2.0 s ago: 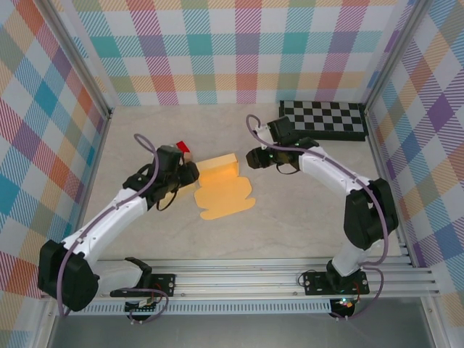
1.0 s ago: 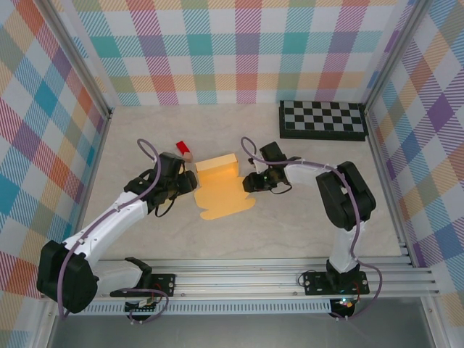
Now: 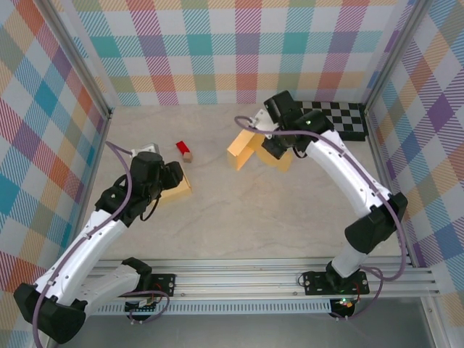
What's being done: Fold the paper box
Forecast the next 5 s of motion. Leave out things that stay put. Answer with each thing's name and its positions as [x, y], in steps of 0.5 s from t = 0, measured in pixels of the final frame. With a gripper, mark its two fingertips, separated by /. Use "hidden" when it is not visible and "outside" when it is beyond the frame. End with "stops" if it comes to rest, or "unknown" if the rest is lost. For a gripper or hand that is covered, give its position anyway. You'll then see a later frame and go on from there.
orange paper box: [256, 149] [273, 165] [273, 170] [274, 173] [274, 173] [274, 173] [275, 171] [276, 172] [271, 177] [262, 186] [260, 188]
robot's left gripper: [160, 172]/[176, 167] [158, 183]/[173, 178] [159, 192]/[174, 187] [194, 183]/[209, 183] [245, 144]/[262, 151] [269, 147]/[282, 157] [273, 153]/[274, 154] [277, 156]/[277, 157] [277, 164]/[277, 165] [269, 169]/[270, 170] [265, 172]/[265, 173]
robot's right gripper: [271, 141]/[271, 141] [266, 156]/[266, 156] [244, 169]/[242, 157] [284, 153]/[299, 140] [304, 180]/[318, 185] [294, 178]/[302, 185] [293, 167]/[299, 172] [293, 169]/[298, 173] [298, 173]/[306, 177] [294, 179]/[301, 178] [283, 178]/[290, 170]

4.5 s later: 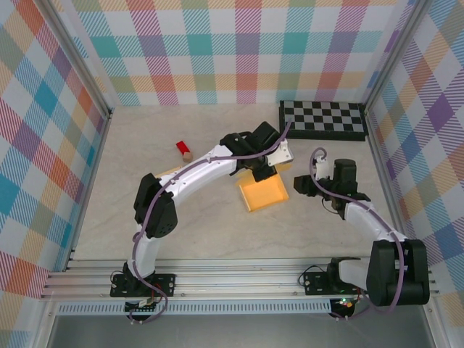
orange paper box: [262, 186] [260, 188] [257, 191] [259, 186] [257, 189] [256, 187] [255, 184] [254, 182] [254, 181] [254, 181] [255, 188]
robot's left gripper: [269, 169]/[270, 170] [265, 172]/[265, 173] [263, 172]/[263, 173] [262, 166]/[263, 166] [259, 171]/[259, 172] [256, 164]/[263, 170] [213, 166]/[227, 172] [223, 160]/[233, 167] [232, 165]/[238, 169] [233, 166]/[234, 166] [235, 176]/[236, 176]
robot's right gripper: [293, 179]/[301, 177] [283, 178]/[290, 170] [281, 175]/[284, 171] [276, 167]/[277, 166] [264, 172]/[269, 169] [271, 169]/[271, 169] [279, 171]/[279, 171] [278, 173]/[278, 173] [278, 173]/[278, 173] [275, 171]/[275, 171] [276, 178]/[276, 178]

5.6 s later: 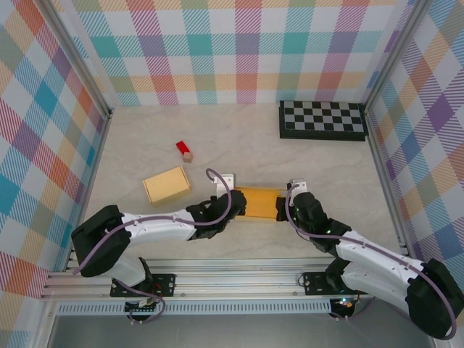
orange paper box: [258, 204] [258, 203] [254, 199] [249, 194] [249, 194] [251, 195] [252, 193] [252, 190] [253, 190] [254, 191] [254, 194]
robot's left gripper: [237, 193]/[237, 193] [236, 195]/[236, 195] [223, 212]/[232, 213] [212, 206]/[220, 207] [226, 181]/[234, 182] [236, 197]/[242, 199] [232, 205]/[237, 205] [229, 179]/[236, 180] [239, 171]/[246, 171] [233, 174]/[239, 174] [239, 181]/[244, 181]
robot's right gripper: [278, 198]/[278, 198] [277, 199]/[277, 199] [290, 220]/[290, 220] [288, 206]/[291, 206] [261, 171]/[267, 169] [258, 190]/[263, 189] [262, 206]/[267, 205] [256, 175]/[262, 173] [257, 170]/[263, 169] [264, 162]/[271, 162] [263, 190]/[269, 191]

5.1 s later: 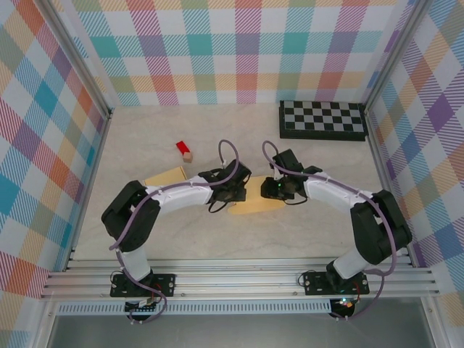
robot's left gripper: [235, 191]/[239, 191] [233, 190]/[240, 190] [219, 196]/[243, 190] [229, 194]/[251, 181] [230, 203]/[250, 188] [228, 205]/[248, 190] stops
robot's right gripper: [264, 193]/[270, 193] [263, 191]/[269, 192] [263, 191]/[269, 192] [261, 193]/[267, 194] [261, 193]/[267, 194] [261, 193]/[268, 194] [268, 197]/[279, 197] [265, 201]/[275, 202] [264, 202]/[273, 205] [263, 204]/[271, 207] [264, 206]/[266, 207]

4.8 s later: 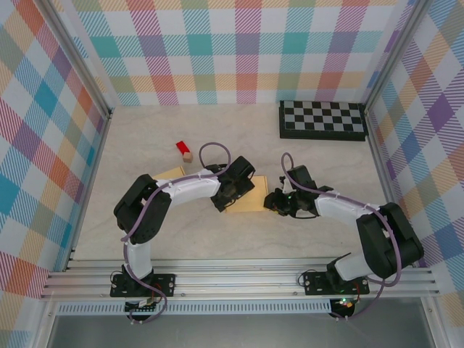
robot's right gripper: [263, 206]/[267, 208] [266, 205]/[268, 206] [264, 188]/[274, 190] [264, 188]/[273, 188] [264, 188]/[273, 189] [263, 187]/[271, 188] [265, 186]/[272, 187] [264, 185]/[272, 187] [264, 191]/[271, 193] [262, 195]/[269, 197] [262, 194]/[269, 196]

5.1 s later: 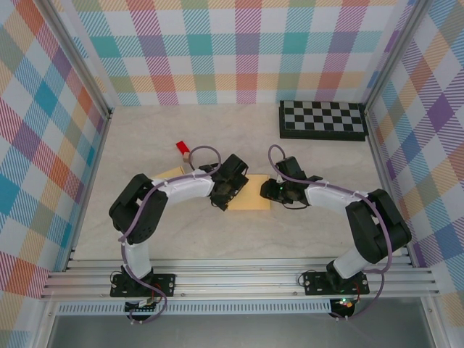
robot's right gripper: [262, 194]/[269, 196] [262, 191]/[270, 193] [261, 192]/[269, 194] [261, 193]/[270, 195] [264, 203]/[272, 204] [265, 204]/[271, 204] [267, 204]/[271, 204] [270, 204]/[273, 205] [277, 202]/[280, 203] [272, 194]/[277, 196] [271, 179]/[281, 181]

